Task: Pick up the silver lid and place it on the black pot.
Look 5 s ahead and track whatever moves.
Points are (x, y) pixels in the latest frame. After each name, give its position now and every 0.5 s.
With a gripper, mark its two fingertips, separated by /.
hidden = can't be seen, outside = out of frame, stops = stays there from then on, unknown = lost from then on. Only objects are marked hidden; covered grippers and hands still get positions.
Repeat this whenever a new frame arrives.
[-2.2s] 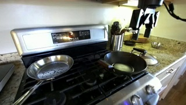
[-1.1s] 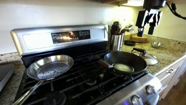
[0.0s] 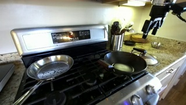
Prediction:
gripper: (152, 34)/(144, 38) (159, 33)/(150, 36) (156, 39)/(147, 41) (155, 40)/(146, 42) (156, 41)/(147, 43) (153, 46)/(144, 47) (149, 49)/(140, 50) (148, 50)/(139, 51) (148, 51)/(139, 52) (147, 53)/(140, 53) (145, 53)/(141, 53)

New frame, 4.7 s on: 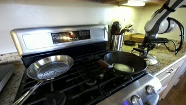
silver lid: (146, 59) (146, 58) (147, 54) (148, 44) (148, 34) (138, 35) (129, 38) (123, 48) (123, 56) (124, 60) (126, 61)
gripper: (146, 53)/(141, 54) (146, 53)/(141, 53) (147, 49)/(143, 49) (150, 38)/(146, 39) (151, 29)/(146, 29) (141, 27)/(137, 27) (131, 32)/(127, 33) (123, 40)/(120, 41) (124, 48)/(120, 49) (125, 51)/(122, 53) (126, 53)/(122, 54)

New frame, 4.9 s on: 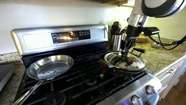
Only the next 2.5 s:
gripper: (126, 53)/(122, 54) (125, 52)/(122, 54) (125, 52)/(122, 54) (126, 50)/(121, 53) (128, 44)/(121, 47) (129, 40)/(122, 43)

